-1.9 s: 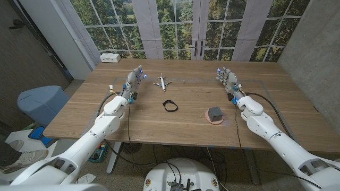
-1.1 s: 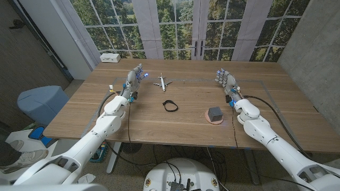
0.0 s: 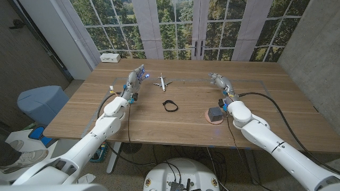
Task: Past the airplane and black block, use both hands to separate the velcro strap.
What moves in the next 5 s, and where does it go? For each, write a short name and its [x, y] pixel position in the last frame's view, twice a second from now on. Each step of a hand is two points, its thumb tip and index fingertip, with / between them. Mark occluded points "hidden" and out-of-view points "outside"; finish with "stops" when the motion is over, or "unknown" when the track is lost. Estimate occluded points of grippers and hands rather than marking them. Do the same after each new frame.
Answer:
right robot hand: [212, 75]/[210, 74] [208, 77]/[206, 75] [203, 80]/[202, 77] [197, 83]/[198, 79] [191, 86]/[194, 80] [186, 90]/[190, 83] [182, 93]/[185, 86] [179, 96]/[183, 89] [177, 98]/[180, 91] [175, 99]/[178, 93] [174, 102]/[175, 95]

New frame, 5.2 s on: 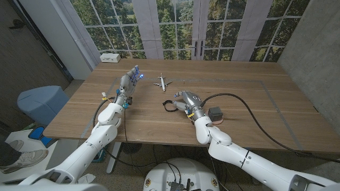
black velcro strap: [171, 106] [171, 106] [171, 106] [173, 106] [175, 106] [177, 106] [179, 103] [181, 96] [182, 90] [183, 86] [183, 83]
left robot hand: [142, 75]/[137, 66] [142, 75]/[137, 66] [142, 75]/[137, 66] [142, 75]/[137, 66] [143, 75]/[137, 66] [143, 75]/[137, 65] [143, 75]/[138, 65] [145, 75]/[139, 65] [148, 77]/[144, 67] [152, 78]/[149, 68] [156, 77]/[154, 69]
right robot hand: [173, 102]/[175, 95] [175, 104]/[176, 97] [176, 105]/[177, 99] [177, 106]/[178, 100] [179, 105]/[179, 100] [180, 105]/[179, 100] [182, 101]/[181, 97] [184, 93]/[182, 90] [187, 87]/[186, 84] [188, 84]/[187, 80] [188, 81]/[187, 77]

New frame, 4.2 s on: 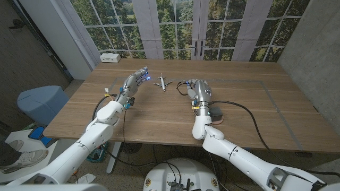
black velcro strap: [183, 88] [183, 85] [183, 82] [182, 79] [178, 77] [173, 75] [169, 73] [167, 72] [167, 72] [169, 70] [174, 68]
left robot hand: [149, 78]/[147, 68] [153, 78]/[151, 69] [157, 77]/[155, 69] [161, 77]/[160, 70] [162, 77]/[161, 70] [163, 76]/[162, 71] [164, 76]/[163, 71] [165, 76]/[165, 73] [163, 75]/[164, 74] [162, 74]/[163, 72] [160, 74]/[161, 71]
right robot hand: [188, 85]/[188, 82] [188, 82]/[187, 79] [188, 79]/[187, 76] [188, 76]/[187, 73] [183, 74]/[182, 70] [179, 72]/[178, 68] [175, 70]/[174, 66] [171, 70]/[170, 66] [172, 68]/[171, 64] [176, 65]/[176, 62] [183, 63]/[183, 59]

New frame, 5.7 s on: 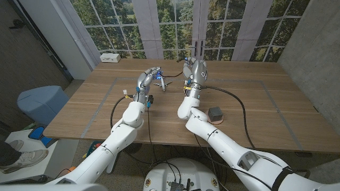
black velcro strap: [175, 68] [176, 68] [177, 70] [181, 74] [184, 79] [187, 83] [193, 83] [199, 83] stops
left robot hand: [159, 71]/[160, 68] [160, 67]/[154, 62] [158, 66]/[151, 59] [154, 67]/[149, 59] [151, 67]/[146, 58] [148, 67]/[143, 57] [148, 68]/[143, 57] [149, 68]/[143, 57] [147, 69]/[142, 57] [146, 69]/[140, 58] [143, 71]/[137, 60]
right robot hand: [186, 62]/[186, 58] [186, 63]/[186, 59] [187, 64]/[188, 60] [188, 69]/[189, 66] [189, 74]/[191, 71] [190, 79]/[192, 76] [190, 79]/[196, 77] [191, 78]/[198, 77] [192, 74]/[196, 72] [192, 70]/[194, 68] [198, 70]/[195, 67]

